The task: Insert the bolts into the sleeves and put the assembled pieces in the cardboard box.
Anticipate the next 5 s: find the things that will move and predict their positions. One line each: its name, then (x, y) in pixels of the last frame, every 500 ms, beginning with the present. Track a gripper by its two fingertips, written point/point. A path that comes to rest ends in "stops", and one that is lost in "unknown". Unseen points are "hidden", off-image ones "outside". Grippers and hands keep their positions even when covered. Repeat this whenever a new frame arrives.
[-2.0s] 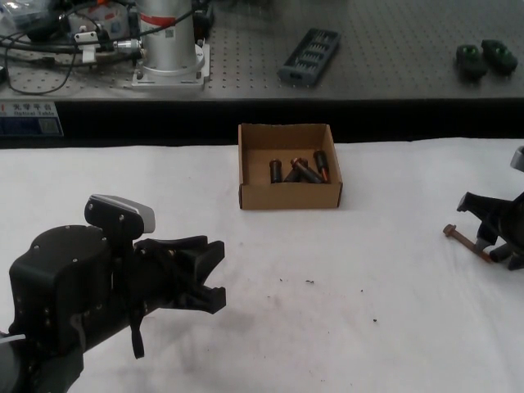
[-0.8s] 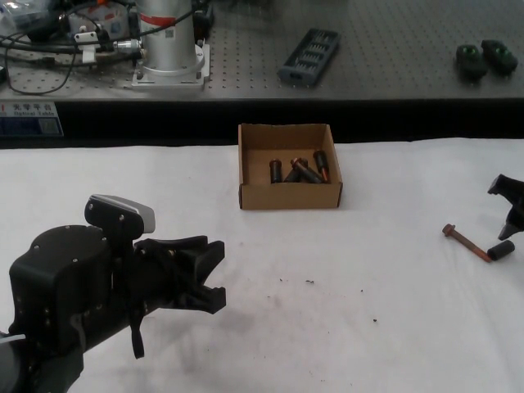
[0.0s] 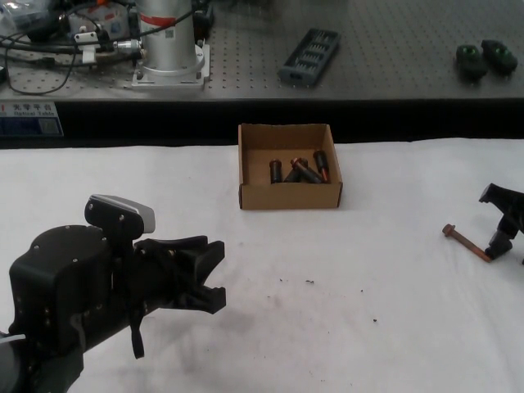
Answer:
black sleeve: (499, 250) (501, 251) (501, 249) (504, 248) (506, 250) (512, 253) (514, 254) hidden hidden hidden (508, 251)
left gripper: (222, 249)/(205, 242) (222, 249)/(205, 242) (222, 249)/(205, 242) (222, 249)/(205, 242) (222, 249)/(205, 242) (222, 249)/(205, 242) (222, 249)/(205, 242) (222, 249)/(205, 242) (240, 254)/(223, 246) (270, 262)/(254, 252) (299, 265)/(286, 254)
right gripper: (491, 245)/(522, 263) (494, 246)/(517, 258) (493, 245)/(522, 261) (493, 247)/(522, 263) (495, 250)/(521, 264) (500, 253)/(521, 263) (501, 255)/(520, 263) outside outside outside (504, 245)/(491, 258)

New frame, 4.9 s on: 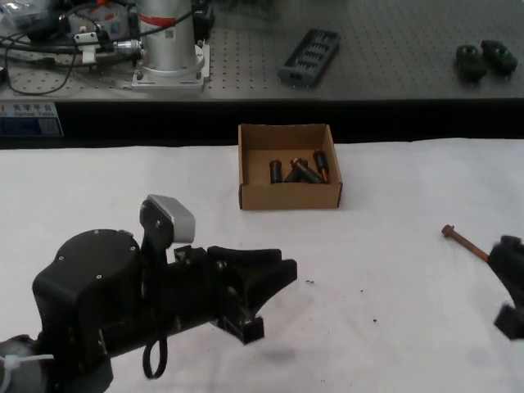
left gripper: (295, 269)/(279, 256) (324, 240)/(317, 232) (373, 161)/(360, 153) (395, 217)/(392, 202) (439, 228)/(438, 208) (441, 237)/(442, 217) (444, 247)/(446, 226) (447, 254)/(450, 232) (452, 252)/(456, 231) (458, 251)/(461, 229) (456, 254)/(460, 233)

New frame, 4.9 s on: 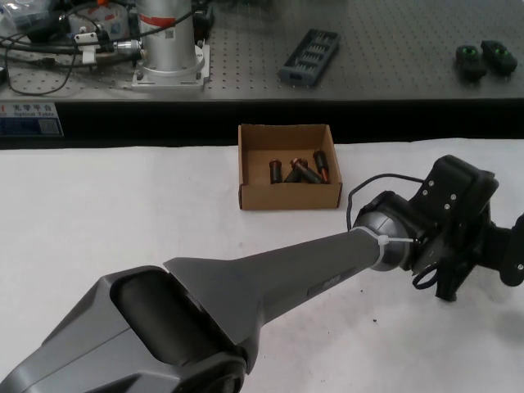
rusty bolt: hidden hidden (467, 243) (467, 243) (467, 243) hidden (427, 266) (400, 276) stops
left gripper: (454, 255)/(459, 233) (463, 250)/(465, 230) (472, 245)/(471, 227) (490, 227)/(477, 213) (492, 231)/(472, 220) (467, 255)/(449, 244) (430, 262)/(417, 252) (391, 249)/(378, 239) (365, 201)/(349, 191) (347, 177)/(330, 165) (365, 236)/(355, 217)

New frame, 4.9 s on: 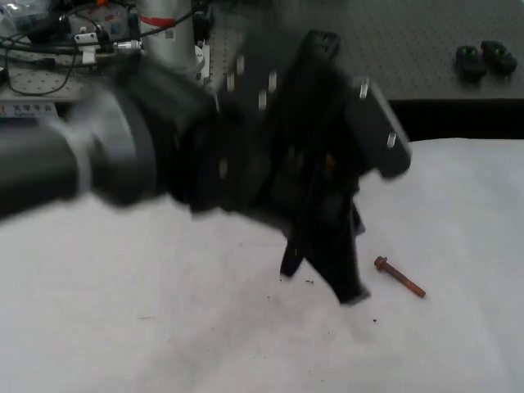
rusty bolt: (400, 277) (400, 277) (400, 277) (400, 277) hidden hidden hidden (400, 277) (399, 278) (396, 289) (392, 305)
left gripper: (359, 231)/(348, 213) (387, 258)/(384, 236) (406, 276)/(403, 242) (411, 282)/(406, 241) (409, 289)/(406, 244) (406, 297)/(406, 251) (404, 306)/(405, 257) (406, 275)/(405, 241) (398, 282)/(397, 262) (390, 294)/(389, 280) (379, 307)/(377, 296)

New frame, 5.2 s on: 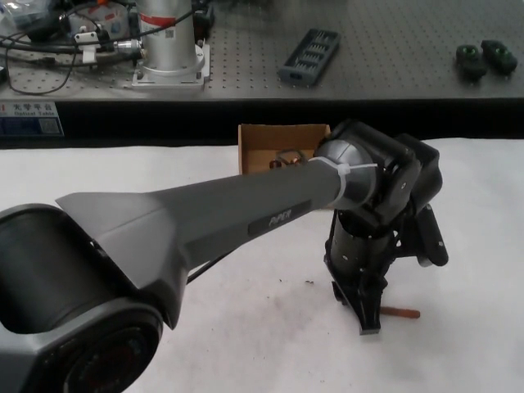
rusty bolt: (391, 311) (395, 326) (395, 326) (395, 326) (395, 326) (385, 328) (332, 326) (236, 312) hidden hidden hidden
left gripper: (375, 313)/(373, 302) (373, 329)/(370, 316) (374, 330)/(371, 314) (392, 325)/(384, 304) (398, 330)/(389, 306) (380, 339)/(374, 321) (322, 332)/(320, 320) (226, 318)/(224, 305) (177, 340)/(182, 328) (159, 360)/(168, 349) (167, 364)/(178, 353)

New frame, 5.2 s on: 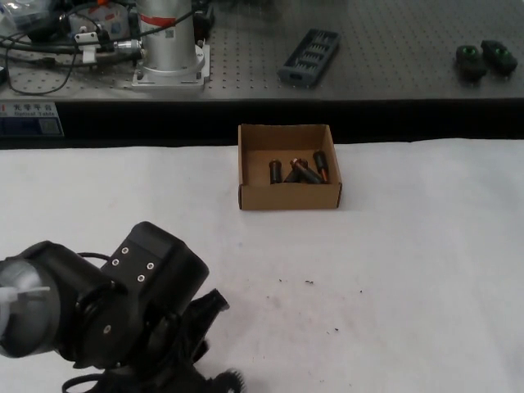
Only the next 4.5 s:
rusty bolt: hidden (183, 373) (183, 373) (183, 373) (185, 371) (188, 367) (197, 325) (243, 223) (242, 204) (247, 208)
black sleeve: hidden hidden hidden hidden hidden hidden hidden (485, 219) (410, 226) (315, 251)
left gripper: (169, 365)/(181, 355) (179, 359)/(185, 332) (202, 319)/(161, 310) (194, 331)/(149, 340) (198, 348)/(162, 357) (198, 348)/(178, 350) (207, 310)/(195, 305) (257, 215)/(242, 204) (254, 197)/(238, 184) (258, 200)/(240, 188)
right gripper: outside outside outside outside outside outside outside (486, 211)/(470, 229) (412, 218)/(398, 235) (315, 242)/(307, 260)

